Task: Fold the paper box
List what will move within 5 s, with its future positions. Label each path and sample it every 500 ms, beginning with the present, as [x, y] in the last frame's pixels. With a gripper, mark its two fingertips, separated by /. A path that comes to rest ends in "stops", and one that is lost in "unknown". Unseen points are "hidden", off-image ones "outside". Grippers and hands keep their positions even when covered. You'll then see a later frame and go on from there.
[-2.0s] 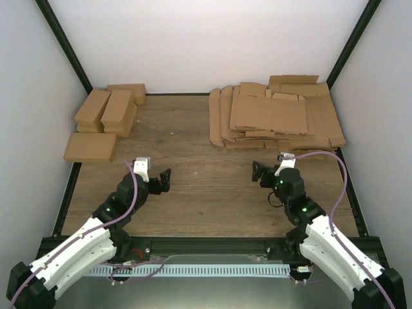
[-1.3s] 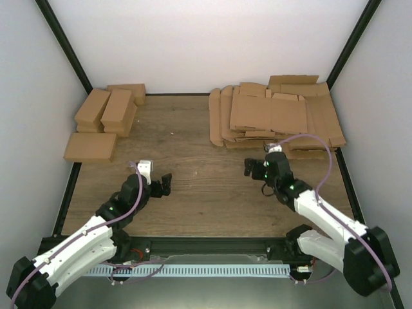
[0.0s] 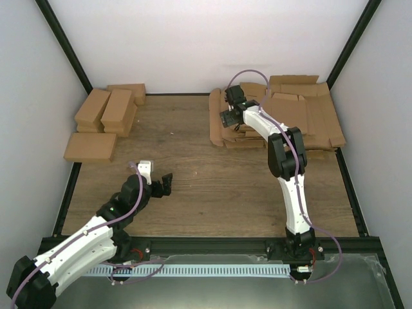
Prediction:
robot's right gripper: [226, 120]/[244, 114] [232, 124]/[248, 118] [238, 118]/[249, 114] [233, 121]/[246, 116] [237, 128]/[248, 122] [242, 132]/[249, 129] [244, 128]/[246, 127] [231, 126]/[235, 121] [241, 130]/[244, 125] [244, 128]/[246, 124] [244, 131]/[246, 127]

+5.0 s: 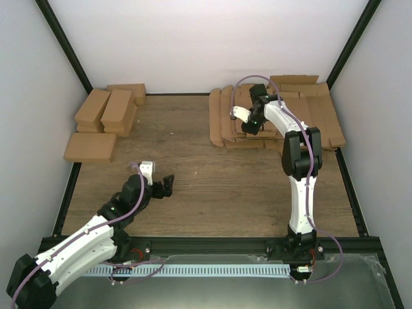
flat cardboard box blank: [273, 111] [273, 110] [270, 111] [269, 111] [269, 111] [269, 111] [269, 111] [269, 112] [271, 113] [274, 115] [269, 120]
robot's right gripper: [245, 131]/[246, 128] [245, 123]/[245, 123] [247, 96]/[247, 96] [239, 128]/[247, 117] [247, 121]/[254, 112] [247, 124]/[251, 116] [247, 126]/[252, 117] [248, 127]/[252, 119] [246, 134]/[249, 127] [249, 121]/[250, 120] [272, 70]/[273, 69]

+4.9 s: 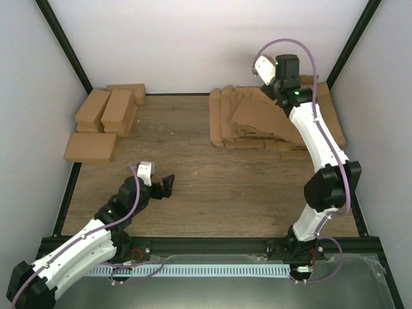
flat cardboard box blank: [272, 116] [257, 140] [243, 164] [236, 175] [239, 175] [223, 174] [215, 178] [213, 179] stops
robot's left gripper: [153, 172]/[174, 176] [149, 174]/[170, 175] [157, 179]/[174, 174] [182, 190]/[196, 186] [201, 191]/[206, 190] [190, 185]/[191, 185] [175, 194]/[175, 194] [175, 186]/[175, 186] [170, 186]/[170, 186] [169, 187]/[169, 187] [171, 189]/[172, 189]
robot's right gripper: [271, 76]/[272, 75] [202, 150]/[206, 140] [214, 182]/[234, 170] [234, 178]/[254, 181] [235, 186]/[254, 190] [236, 185]/[255, 190] [232, 185]/[249, 189] [224, 188]/[241, 191] [221, 158]/[232, 160] [233, 155]/[240, 159] [226, 166]/[239, 171]

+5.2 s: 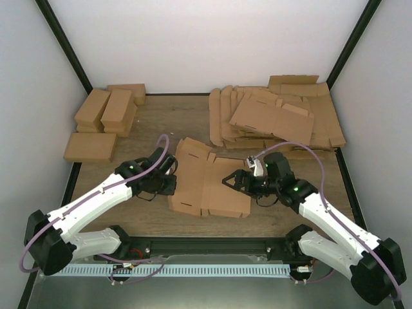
flat cardboard box blank: [210, 180] [211, 184] [214, 188] [218, 189] [218, 190] [213, 191] [214, 196] [214, 200] [214, 203] stops
robot's left gripper: [170, 186]/[171, 186] [173, 181]/[173, 181] [178, 182]/[178, 182] [181, 182]/[182, 183] [183, 183]/[183, 183] [177, 175]/[196, 184] [181, 181]/[197, 187] [193, 183]/[201, 187] stops
robot's right gripper: [222, 181]/[237, 187] [217, 186]/[229, 192] [197, 162]/[206, 170] [191, 151]/[199, 158] [193, 158]/[196, 160] [198, 166]/[198, 167] [200, 173]/[201, 174] [202, 175]/[203, 177] [205, 177]/[208, 179] [216, 173]/[220, 176] [225, 171]/[233, 172]

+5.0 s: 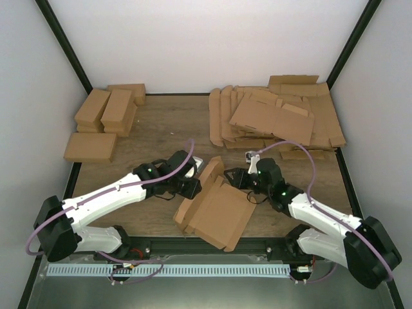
robot's right gripper: [225, 172]/[233, 172] [221, 170]/[231, 167] [220, 170]/[226, 166] [218, 171]/[227, 164] [222, 169]/[223, 169] [225, 172]/[226, 172] [223, 168]/[232, 164] [218, 167]/[228, 162] [216, 170]/[226, 163] [224, 174]/[232, 171] [227, 179]/[235, 176]

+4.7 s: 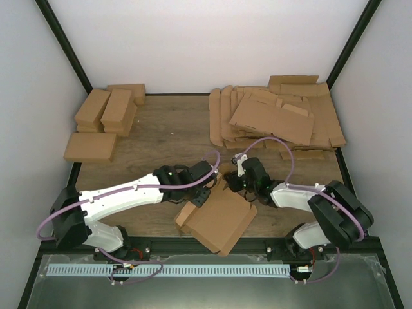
flat cardboard box blank: [216, 211] [216, 211] [216, 211] [216, 211] [216, 211] [215, 208] [214, 203] [212, 199] [211, 205] [210, 211] [210, 211]
robot's left gripper: [199, 189]/[204, 193] [199, 189]/[204, 193] [199, 189]/[204, 193] [198, 188]/[204, 193] [198, 187]/[203, 191] [196, 186]/[202, 190] [191, 181]/[197, 183] [187, 177]/[193, 178] [190, 185]/[196, 188] [195, 186]/[200, 190] [194, 186]/[200, 190]
robot's right gripper: [225, 176]/[233, 173] [223, 181]/[232, 177] [220, 177]/[228, 173] [221, 173]/[224, 171] [224, 176]/[224, 175] [221, 175]/[222, 175] [214, 166]/[214, 166] [209, 160]/[209, 160] [211, 173]/[212, 173] [208, 186]/[215, 184] [222, 178]/[231, 174]

